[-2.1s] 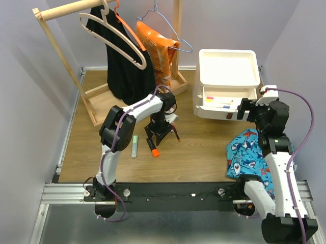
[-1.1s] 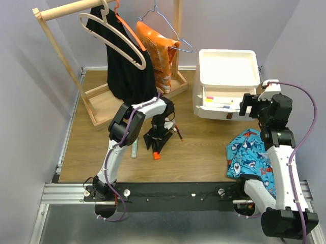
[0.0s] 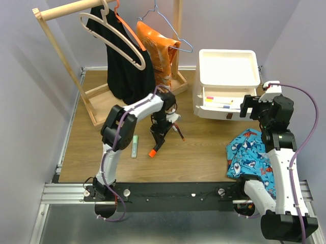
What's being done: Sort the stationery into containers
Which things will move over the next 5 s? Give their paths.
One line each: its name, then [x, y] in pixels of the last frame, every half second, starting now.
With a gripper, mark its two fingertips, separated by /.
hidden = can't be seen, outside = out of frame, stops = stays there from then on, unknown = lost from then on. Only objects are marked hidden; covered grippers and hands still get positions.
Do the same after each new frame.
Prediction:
black and orange highlighter: [157, 148] [188, 88] [215, 83] [215, 98] [212, 96] stops
pale green highlighter: [134, 146] [134, 146] [134, 146] [134, 146] [134, 146] [134, 146] [134, 146] [136, 147] [156, 134] [199, 89] [210, 78]
robot's left gripper: [159, 145]/[159, 145] [188, 85]/[188, 85] [215, 80]/[215, 80] [216, 84]/[220, 94] [163, 83]/[174, 92] [134, 136]/[148, 141] [127, 141]/[139, 143] [134, 144]/[137, 144] [156, 132]/[158, 132] [200, 85]/[201, 86] [211, 75]/[211, 77]

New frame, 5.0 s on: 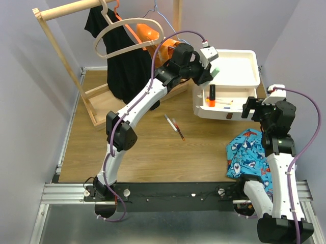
black and orange highlighter: [212, 96] [217, 97] [222, 99] [228, 104] stops
pale green highlighter: [210, 78] [218, 82] [224, 92] [228, 107] hidden hidden hidden hidden hidden hidden hidden
white marker with grey cap: [171, 123] [171, 123] [171, 123] [171, 123] [171, 123] [171, 123] [171, 123] [169, 124] [171, 123] [190, 107] [223, 87]
robot's left gripper: [211, 75]/[211, 77] [221, 79]/[221, 81] [227, 88]/[228, 90] [218, 92]/[222, 102] [169, 93]/[175, 100] [163, 114]/[172, 117] [165, 121]/[174, 123] [167, 124]/[171, 125] [166, 133]/[166, 133] [182, 97]/[182, 97] [218, 89]/[218, 89]

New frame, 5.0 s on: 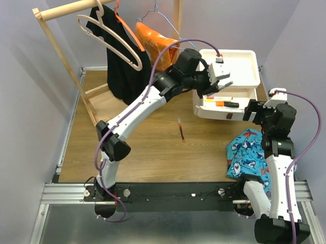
red pen: [181, 130] [181, 130] [181, 130] [181, 130] [181, 130] [174, 129] [193, 81] [212, 82] [215, 104] [217, 105] [217, 101]
robot's left gripper: [218, 89]/[218, 89] [213, 88]/[217, 100] [172, 109]/[181, 114] [177, 121]/[183, 122] [179, 130]/[183, 132] [176, 132]/[176, 132] [180, 88]/[180, 88] [216, 88]/[216, 88] [219, 85]/[220, 98] [187, 60]/[199, 76] [168, 94]/[178, 106]
robot's right gripper: [247, 108]/[267, 109] [247, 108]/[268, 109] [245, 110]/[265, 112] [245, 110]/[265, 111] [248, 111]/[269, 112] [249, 111]/[270, 113] [249, 110]/[270, 111] [246, 111]/[263, 110] [241, 113]/[260, 111] [238, 116]/[239, 115] [234, 110]/[235, 110]

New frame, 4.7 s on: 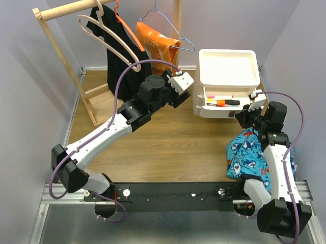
black and orange highlighter: [228, 102] [227, 96] [225, 94] [225, 94] [225, 91] [224, 86] hidden hidden hidden hidden hidden
red pen: [218, 105] [216, 98] [215, 96] [215, 96] [215, 93] [214, 88] hidden hidden hidden hidden hidden
white drawer with brown handle: [230, 102] [228, 96] [227, 93] [227, 93] [227, 91] [226, 84] [226, 79] stops
robot's left gripper: [174, 78]/[185, 92] [168, 93]/[178, 105] [167, 93]/[177, 105] [167, 94]/[178, 106] [167, 94]/[178, 106] [167, 97]/[177, 108] [164, 99]/[174, 110] [161, 101]/[171, 112] [158, 104]/[168, 115] [159, 103]/[169, 113] [160, 103]/[170, 113]
robot's right gripper: [236, 115]/[237, 114] [233, 105]/[234, 105] [232, 96]/[233, 96] [230, 100]/[230, 100] [229, 102]/[229, 102] [226, 91]/[226, 91] [223, 89]/[223, 89] [216, 115]/[216, 115] [213, 114]/[213, 114] [214, 106]/[214, 106] [215, 105]/[215, 105]

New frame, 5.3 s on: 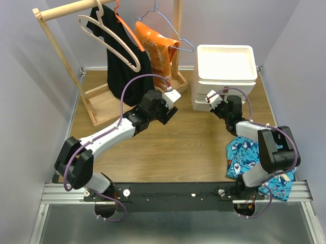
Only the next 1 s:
robot's left gripper: [160, 104]/[170, 114] [154, 104]/[167, 117] [143, 102]/[157, 111]
robot's right gripper: [215, 106]/[215, 106] [211, 122]/[224, 112] [230, 116]/[249, 116]

